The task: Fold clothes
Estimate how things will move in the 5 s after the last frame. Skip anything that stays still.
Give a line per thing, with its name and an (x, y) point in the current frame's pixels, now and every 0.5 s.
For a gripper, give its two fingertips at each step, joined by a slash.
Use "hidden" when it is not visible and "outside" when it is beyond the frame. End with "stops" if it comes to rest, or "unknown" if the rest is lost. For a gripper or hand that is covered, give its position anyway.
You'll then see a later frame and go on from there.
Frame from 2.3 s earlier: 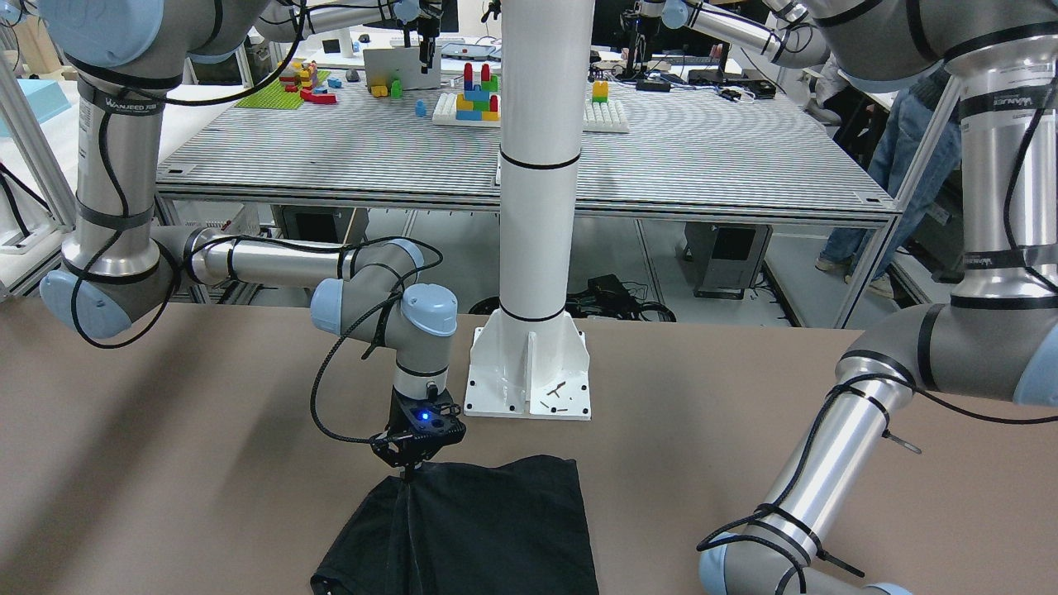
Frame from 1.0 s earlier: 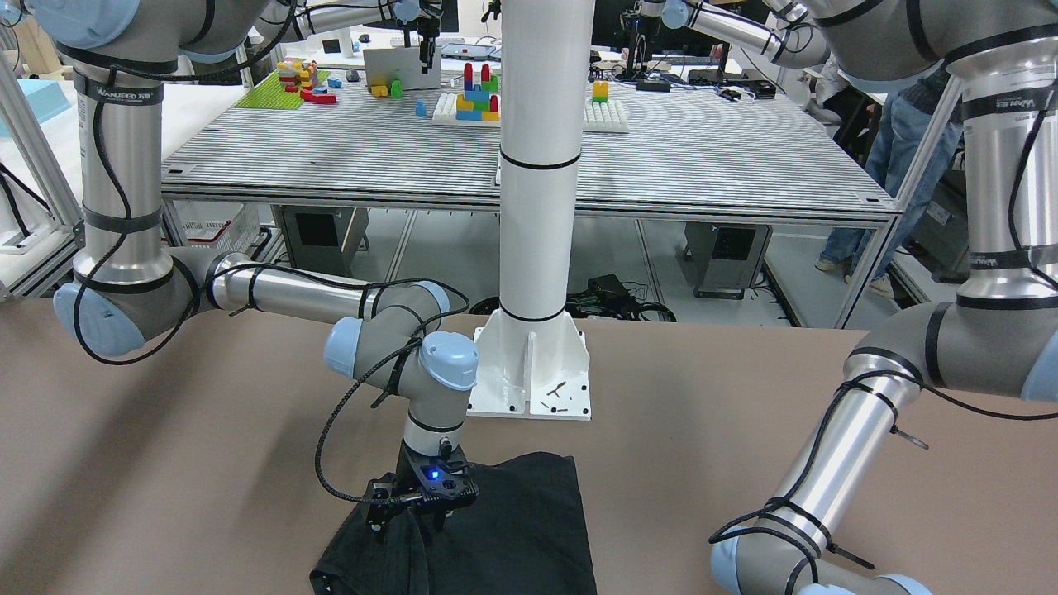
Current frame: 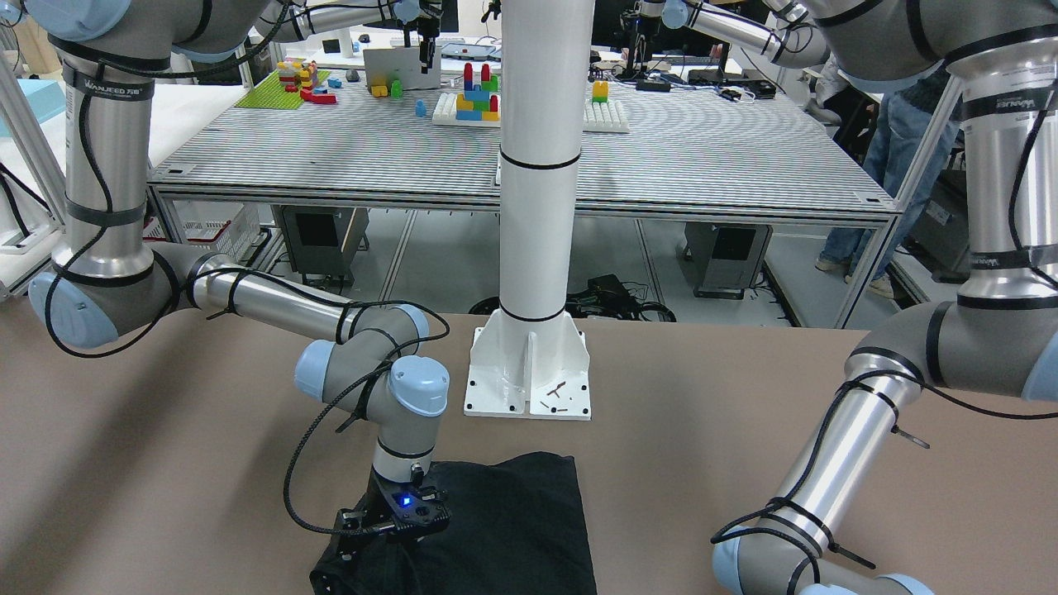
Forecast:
left gripper: (344, 564)/(402, 560) (302, 575)/(359, 570) outside outside outside outside (382, 528)/(432, 542) (384, 509)/(422, 521) (385, 489)/(412, 500) (389, 480)/(406, 488) (394, 479)/(402, 483)

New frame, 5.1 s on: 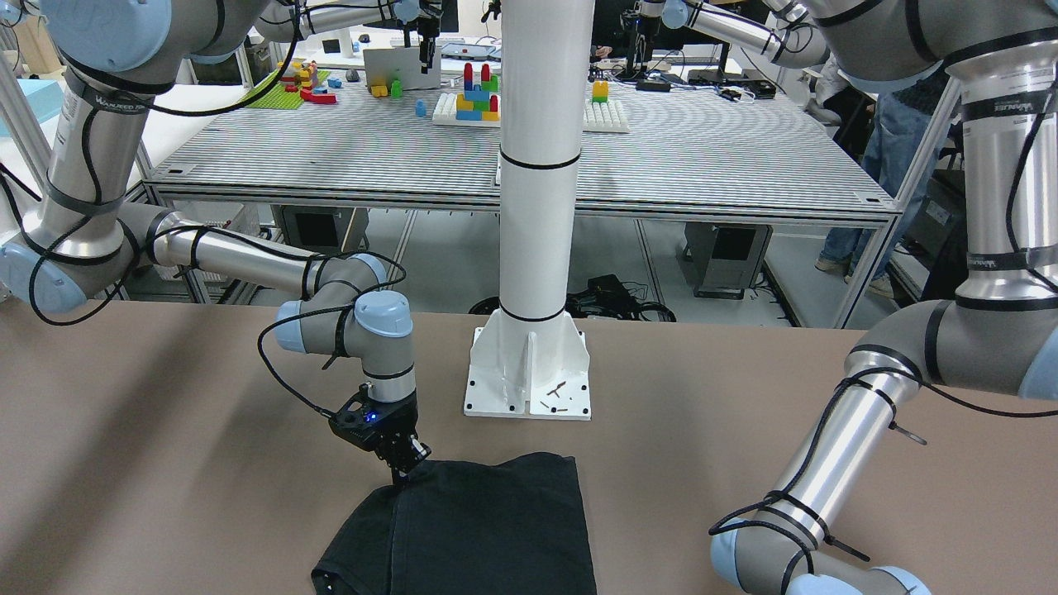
black garment: (469, 539) (472, 533) (474, 527) (474, 527) (473, 527) (473, 527) (473, 523) (472, 519) (443, 536) (392, 570) (359, 592)
left gripper: (395, 479)/(402, 483) (405, 464)/(412, 466) (415, 450)/(421, 451) (412, 450)/(419, 451) (410, 450)/(417, 451) (408, 448)/(415, 449) (405, 442)/(412, 443) (400, 450)/(406, 451) outside outside outside
right gripper: outside outside (622, 575)/(658, 562) (607, 532)/(633, 524) (592, 488)/(607, 485) (581, 450)/(587, 450) (586, 437)/(592, 437) (596, 442)/(602, 442) outside outside outside

